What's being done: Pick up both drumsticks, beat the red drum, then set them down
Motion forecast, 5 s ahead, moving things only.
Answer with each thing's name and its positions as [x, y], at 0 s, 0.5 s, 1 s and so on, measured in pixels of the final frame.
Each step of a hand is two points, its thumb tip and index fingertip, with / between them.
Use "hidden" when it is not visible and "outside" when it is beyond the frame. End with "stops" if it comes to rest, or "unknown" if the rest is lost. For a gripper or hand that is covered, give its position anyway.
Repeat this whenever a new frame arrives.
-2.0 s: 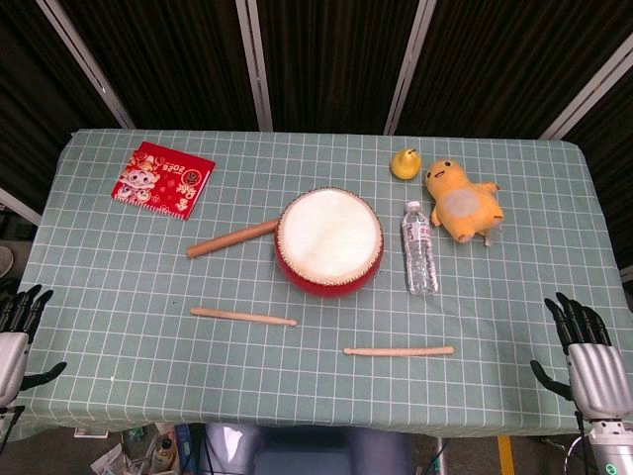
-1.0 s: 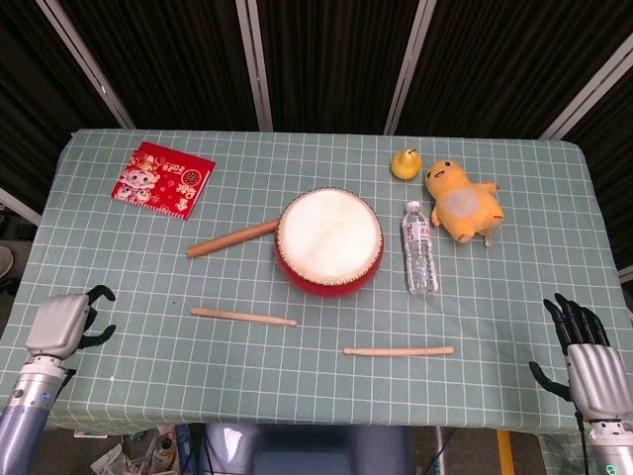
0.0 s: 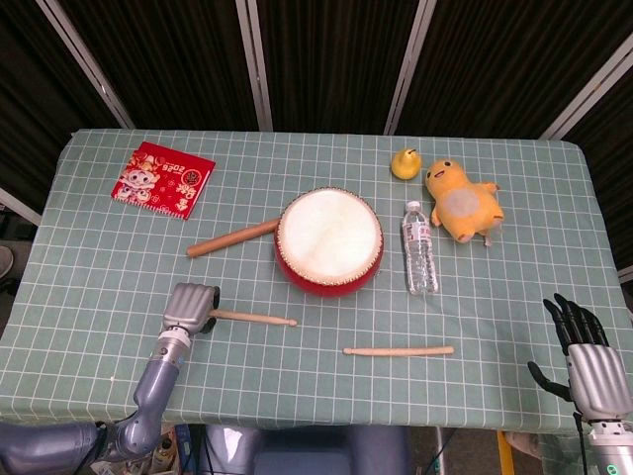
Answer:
light wooden drumstick: [243, 317] [243, 317] [239, 300] [204, 286] [188, 288] [185, 292] [184, 292] [181, 290] [185, 286] [220, 261] [267, 219]
light wooden drumstick: [399, 351] [399, 351] [399, 351] [399, 351] [399, 351] [399, 351] [398, 351] [396, 352] [399, 329] [447, 291] [443, 265]
left robot hand: [213, 318]/[216, 305] [215, 318]/[219, 306] [206, 301]/[208, 291] [169, 290]/[169, 279] [154, 293]/[155, 283] [151, 296]/[152, 286] [151, 296]/[152, 286] [147, 295]/[148, 285] [151, 289]/[151, 279] [183, 261]/[183, 251] [229, 220]/[230, 209]
right robot hand: [529, 362]/[543, 300] [528, 362]/[543, 300] [527, 360]/[539, 320] [492, 368]/[493, 347] [450, 364]/[451, 348] [440, 358]/[440, 343] [434, 356]/[433, 342] [431, 355]/[430, 344] [438, 342]/[439, 332] [481, 314]/[485, 303] [476, 288]/[480, 277]

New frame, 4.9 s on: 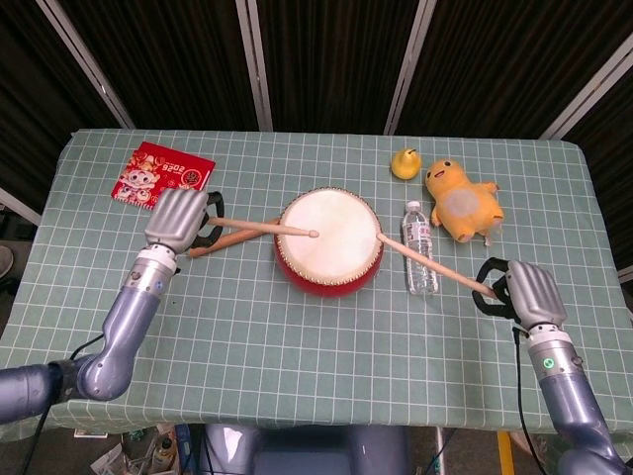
light wooden drumstick: [258, 227] [304, 190] [274, 227] [295, 164] [281, 133] [259, 140] [270, 153] [305, 174] [274, 220] [297, 172] [269, 133]
light wooden drumstick: [442, 269] [447, 249] [462, 255] [429, 234] [380, 230] [369, 237] [393, 224] [424, 210] [443, 212] [414, 210] [366, 229]
left robot hand: [220, 227]/[221, 216] [265, 192]/[266, 181] [244, 228]/[247, 218] [258, 168]/[258, 156] [241, 139]/[238, 125] [219, 144]/[217, 130] [230, 155]/[230, 141] [268, 174]/[269, 163] [242, 220]/[245, 209] [260, 170]/[262, 157] [229, 136]/[227, 123]
right robot hand: [475, 292]/[479, 281] [481, 273]/[485, 261] [493, 279]/[497, 268] [466, 256]/[470, 245] [419, 249]/[422, 237] [409, 247]/[409, 235] [432, 234]/[432, 221] [460, 229]/[464, 218] [478, 234]/[482, 222] [452, 228]/[456, 216] [407, 241]/[409, 229]

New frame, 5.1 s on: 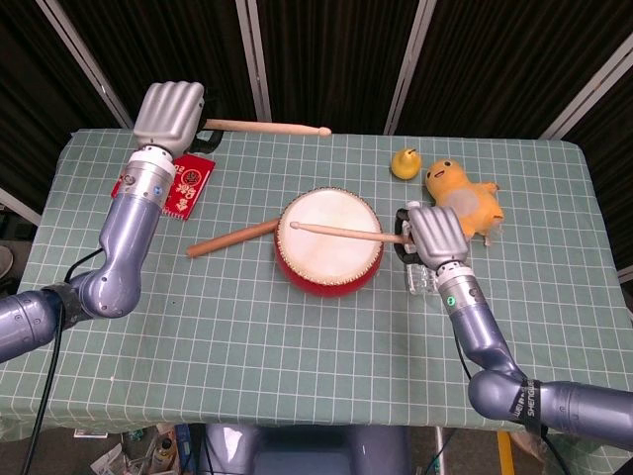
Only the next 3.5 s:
light wooden drumstick: [260, 127] [243, 146] [237, 204] [228, 296] [241, 315] [247, 317] stops
light wooden drumstick: [356, 234] [379, 263] [397, 289] [441, 322] [445, 329] [448, 340] [452, 354] [452, 351]
left robot hand: [220, 132]/[217, 118] [205, 149]/[204, 135] [200, 206]/[200, 192] [194, 296]/[195, 285] [209, 312]/[211, 302] [217, 317]/[220, 306] [212, 326]/[218, 289] [178, 322]/[184, 258]
right robot hand: [398, 244]/[399, 233] [414, 260]/[412, 247] [440, 291]/[439, 277] [483, 332]/[484, 321] [486, 339]/[487, 330] [489, 351]/[490, 340] [496, 367]/[490, 317] [500, 351]/[503, 289]

